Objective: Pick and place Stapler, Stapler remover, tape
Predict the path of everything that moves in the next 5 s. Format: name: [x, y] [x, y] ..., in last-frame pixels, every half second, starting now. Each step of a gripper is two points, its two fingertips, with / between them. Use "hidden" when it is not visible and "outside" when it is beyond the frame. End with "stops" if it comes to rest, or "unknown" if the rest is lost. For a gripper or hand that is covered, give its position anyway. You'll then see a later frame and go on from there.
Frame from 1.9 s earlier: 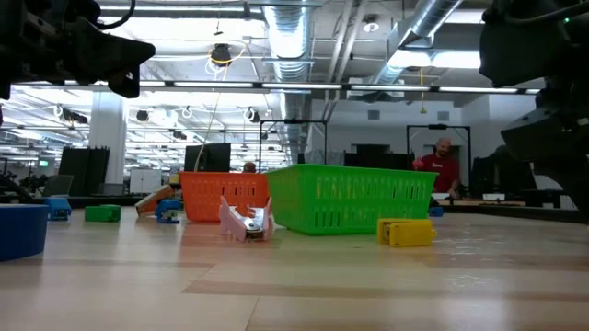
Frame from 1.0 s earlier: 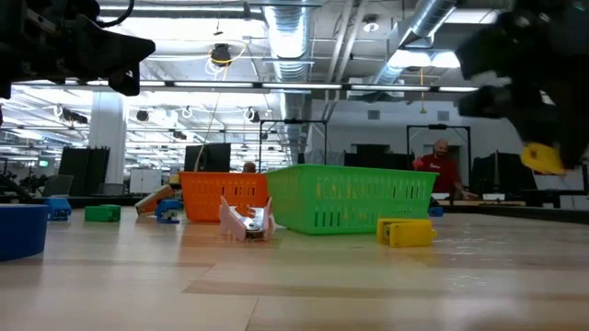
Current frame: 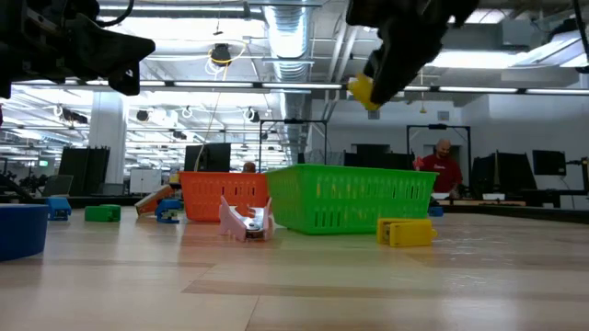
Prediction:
yellow mini stapler: [364, 92] [350, 134] [347, 143] [346, 217] stops
yellow mini stapler: [406, 233] [406, 233] [406, 233] [406, 233] [406, 233] [406, 233] [406, 233] [406, 233] [406, 233] [399, 218] [372, 160]
robot's right gripper: [373, 102]/[368, 108] [357, 154]/[354, 157] [356, 155]/[354, 157] [360, 156]/[357, 161] [372, 112]/[360, 125] [435, 88]/[393, 110] [447, 185]/[402, 188] [448, 246]/[405, 233] [435, 242]/[408, 234] [429, 237]/[416, 234] [380, 139]/[371, 143]

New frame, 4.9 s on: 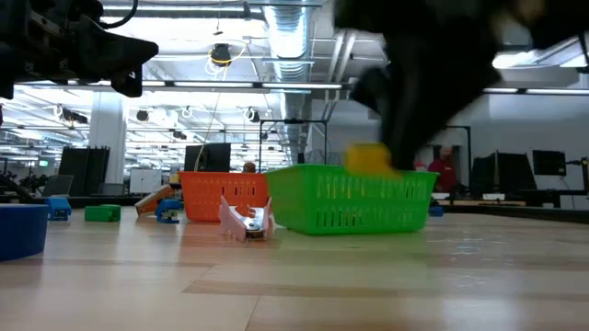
yellow mini stapler: [373, 160] [370, 158] [367, 157] [369, 158] [376, 188] [379, 217] stops
robot's right gripper: [395, 168]/[385, 170] [333, 102]/[331, 107] [365, 147]/[363, 149] [382, 164]/[379, 165] [386, 163]/[381, 165] [375, 129]/[368, 138] [374, 112]/[377, 121] [393, 128]/[403, 136] [402, 143]/[420, 148] [422, 164]/[446, 166] [422, 190]/[446, 190]

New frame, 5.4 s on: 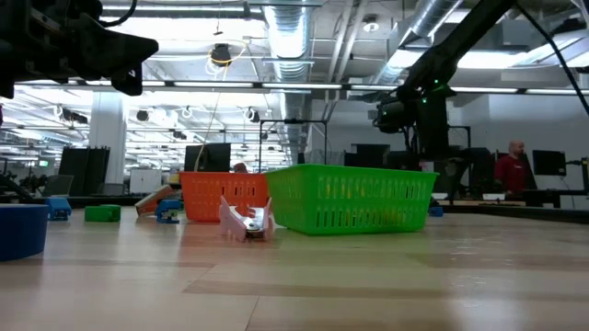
blue mini stapler: [433, 210] [433, 210] hidden hidden hidden hidden [363, 138] [358, 142] [367, 144] [376, 146] [377, 147]
robot's right gripper: [422, 203]/[448, 202] [423, 214]/[448, 213] [430, 214]/[440, 213] [428, 205]/[435, 205] [407, 171]/[414, 172] [378, 149]/[385, 152] [356, 135]/[362, 139] [357, 142]/[363, 146] [387, 148]/[390, 153] [381, 146]/[385, 151] [377, 148]/[381, 153]

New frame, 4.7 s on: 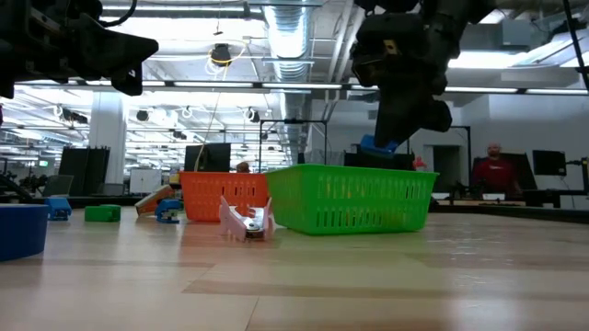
blue mini stapler: [378, 146] [375, 148] [377, 149] [371, 174] [364, 198] [359, 218] stops
robot's right gripper: [378, 147]/[382, 152] [376, 148]/[380, 153] [378, 150]/[382, 154] [374, 146]/[386, 160] [354, 116]/[364, 136] [335, 85]/[341, 106] [380, 108]/[378, 116] [434, 146]/[430, 147] [452, 149]/[452, 149] [458, 131]/[458, 131] [461, 102]/[461, 102]

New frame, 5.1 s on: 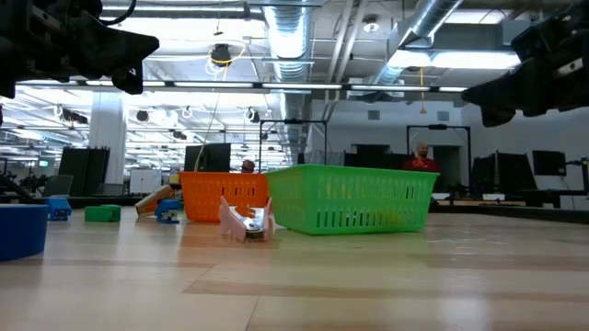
robot's left gripper: [158, 43]/[158, 43] [158, 43]/[158, 43] [158, 42]/[158, 42] [158, 40]/[158, 40] [158, 39]/[158, 39] [154, 11]/[154, 11] outside outside outside [154, 37]/[125, 4] [114, 75]/[79, 41]
robot's right gripper: [462, 96]/[462, 96] [466, 80]/[466, 80] stops

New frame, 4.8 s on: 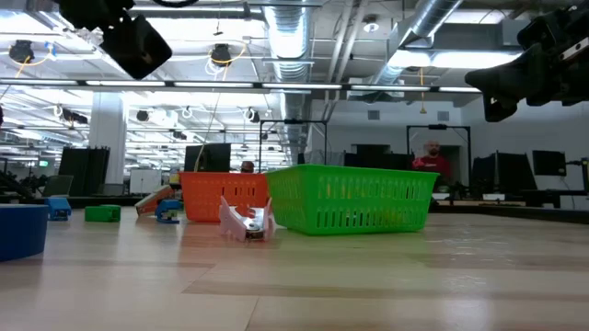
robot's left gripper: [135, 52]/[101, 17] [85, 86]/[39, 47] [71, 62]/[20, 11] [42, 130]/outside [49, 182]/outside [36, 238]/outside [38, 242]/outside [36, 226]/[4, 225] [68, 137]/[61, 133] [68, 140]/[50, 129] [66, 179]/[13, 159]

